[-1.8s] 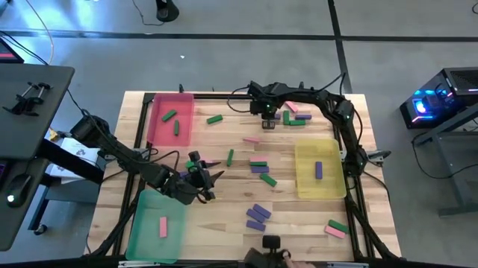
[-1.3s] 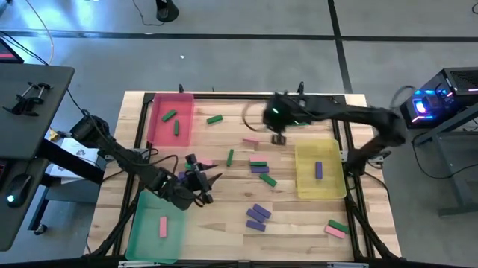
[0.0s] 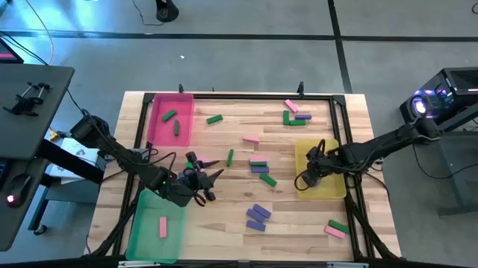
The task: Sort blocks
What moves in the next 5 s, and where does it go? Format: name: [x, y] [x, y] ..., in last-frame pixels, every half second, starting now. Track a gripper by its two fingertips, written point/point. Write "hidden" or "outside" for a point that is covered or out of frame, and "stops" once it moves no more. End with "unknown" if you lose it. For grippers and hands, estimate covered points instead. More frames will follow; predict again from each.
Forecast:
pink block: [335, 232] [335, 232] hidden hidden hidden hidden hidden hidden hidden [277, 211] [262, 208]
robot's left gripper: [220, 161]/[223, 169] [220, 164]/[223, 171] [220, 166]/[223, 173] [221, 167]/[224, 175] [222, 170]/[225, 177] [222, 170]/[225, 177] [222, 170]/[225, 177] [222, 172]/[225, 180] [225, 175]/[227, 183] [250, 197]/[249, 206] [262, 206]/[257, 220]
robot's right gripper: [308, 172]/[313, 168] [297, 184]/[300, 177] [317, 241]/[318, 234] [330, 236]/[332, 224] [329, 232]/[331, 221] [329, 234]/[333, 224] [336, 237]/[342, 227] [332, 236]/[336, 229] [303, 225]/[304, 221] [273, 211]/[274, 207] [259, 209]/[259, 205]

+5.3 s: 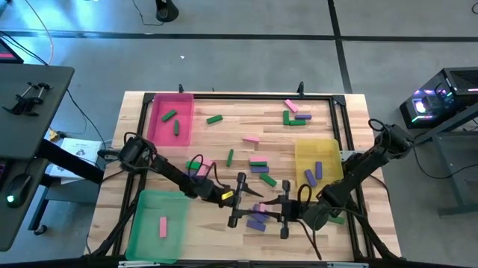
pink block: [262, 208] [264, 211] [259, 206] [232, 196] hidden hidden hidden [177, 213] [177, 213] [177, 213] hidden
robot's left gripper: [264, 198]/[261, 212] [271, 205]/[268, 216] [269, 211]/[267, 216] [236, 189]/[236, 194] [178, 214]/[179, 218] [178, 211]/[180, 214] [175, 204]/[179, 212] [187, 207]/[189, 218] [205, 196]/[207, 209] [218, 175]/[222, 187] [224, 182]/[229, 193]
robot's right gripper: [259, 210]/[259, 206] [260, 211]/[260, 207] [260, 213]/[261, 203] [261, 211]/[263, 198] [261, 211]/[263, 198] [261, 211]/[263, 198] [261, 211]/[263, 198] [262, 210]/[264, 197] [270, 212]/[272, 200] [266, 217]/[268, 206] [267, 210]/[268, 203]

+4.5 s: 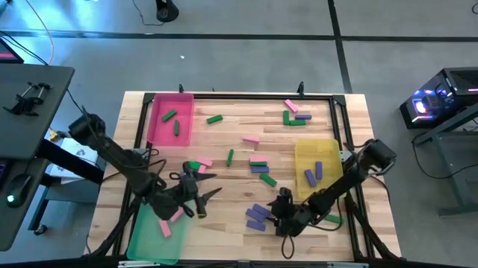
purple block: [262, 211] [262, 208] [270, 197] [296, 169] [309, 165] hidden hidden hidden [310, 165] stops
robot's left gripper: [218, 175]/[222, 187] [224, 182]/[229, 193] [229, 183]/[234, 194] [230, 183]/[234, 194] [230, 182]/[234, 194] [230, 182]/[234, 194] [230, 182]/[234, 194] [230, 183]/[234, 195] [224, 166]/[226, 175] [213, 158]/[213, 167] [211, 160]/[210, 168]
robot's right gripper: [266, 217]/[268, 206] [267, 210]/[268, 203] [267, 201]/[268, 197] [309, 166]/[312, 164] [320, 168]/[324, 167] [314, 170]/[318, 168] [316, 168]/[323, 164] [290, 172]/[297, 165] [275, 202]/[278, 192] stops

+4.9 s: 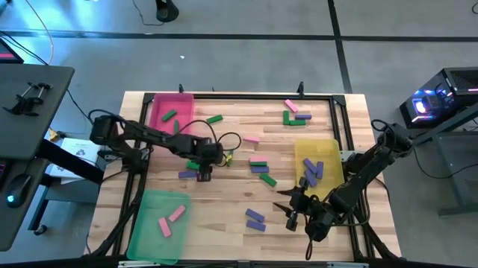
pink block: hidden hidden hidden hidden [209, 234] hidden hidden hidden hidden hidden [162, 211]
robot's left gripper: [212, 160]/[211, 168] [209, 160]/[208, 168] [212, 163]/[212, 166] [240, 184]/[239, 187] [223, 237]/[221, 241] [183, 214]/[184, 218] [171, 211]/[173, 214] [168, 207]/[173, 213] [186, 197]/[188, 207] [207, 173]/[211, 185] [235, 151]/[239, 160]

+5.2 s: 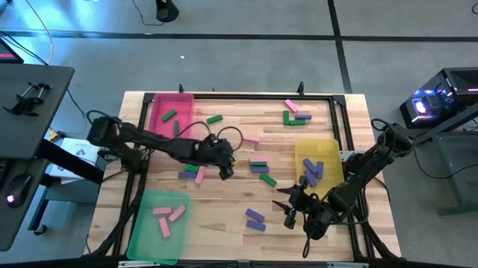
pink block: [251, 139] [251, 139] [251, 139] [251, 139] [251, 139] [251, 139] [251, 139] [251, 139] hidden hidden [160, 219]
robot's left gripper: [228, 151]/[232, 160] [225, 154]/[230, 162] [225, 150]/[227, 153] [211, 133]/[213, 135] [208, 128]/[211, 132] [241, 134]/[242, 141] [243, 136]/[245, 142] [247, 141]/[248, 144] [248, 178]/[247, 179] [186, 217]/[186, 219] [159, 213]/[160, 215]

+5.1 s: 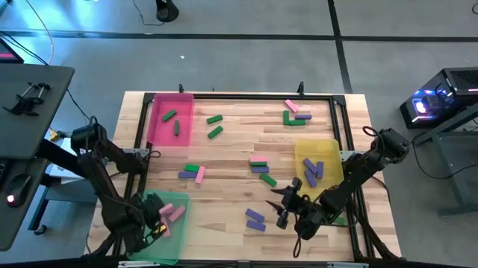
robot's left gripper: [159, 213]/[160, 215] [161, 206]/[167, 210] [164, 202]/[171, 212] [165, 201]/[171, 211] [186, 182]/[190, 195] [190, 179]/[196, 191] stops
robot's right gripper: [267, 200]/[271, 191] [275, 181]/[279, 172] [280, 144]/[286, 138] [285, 134]/[290, 128] [304, 118]/[310, 113] [299, 124]/[306, 120] [302, 114]/[308, 109] [307, 116]/[312, 110] [309, 119]/[313, 112] [307, 119]/[312, 113] [306, 119]/[307, 118]

